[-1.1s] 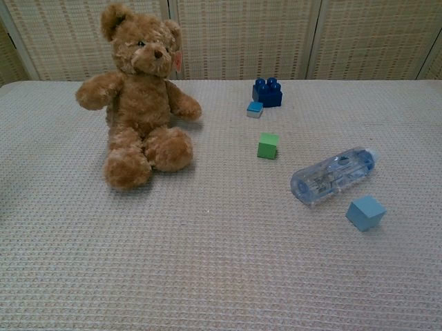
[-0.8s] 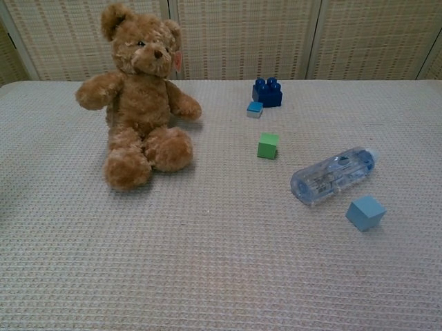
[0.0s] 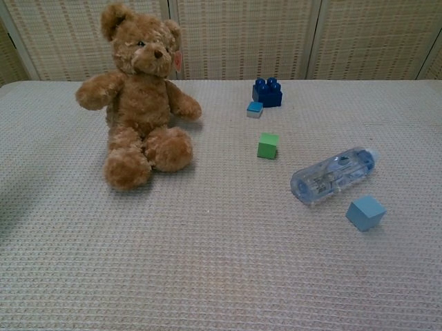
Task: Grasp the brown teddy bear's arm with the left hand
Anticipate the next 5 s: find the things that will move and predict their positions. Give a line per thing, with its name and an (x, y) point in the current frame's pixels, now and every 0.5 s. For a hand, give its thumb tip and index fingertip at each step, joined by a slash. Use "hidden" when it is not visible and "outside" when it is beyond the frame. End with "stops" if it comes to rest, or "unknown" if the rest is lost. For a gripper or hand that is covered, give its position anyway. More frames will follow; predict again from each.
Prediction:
five-fingered robot hand: outside (50, 116)/(63, 54) (84, 117)/(86, 63) (99, 123)/(97, 72) (113, 114)/(108, 73) (114, 106)/(106, 69) (111, 98)/(105, 70) (112, 93)/(108, 68) (112, 96)/(109, 73) (113, 99)/(110, 77) (113, 101)/(111, 80)

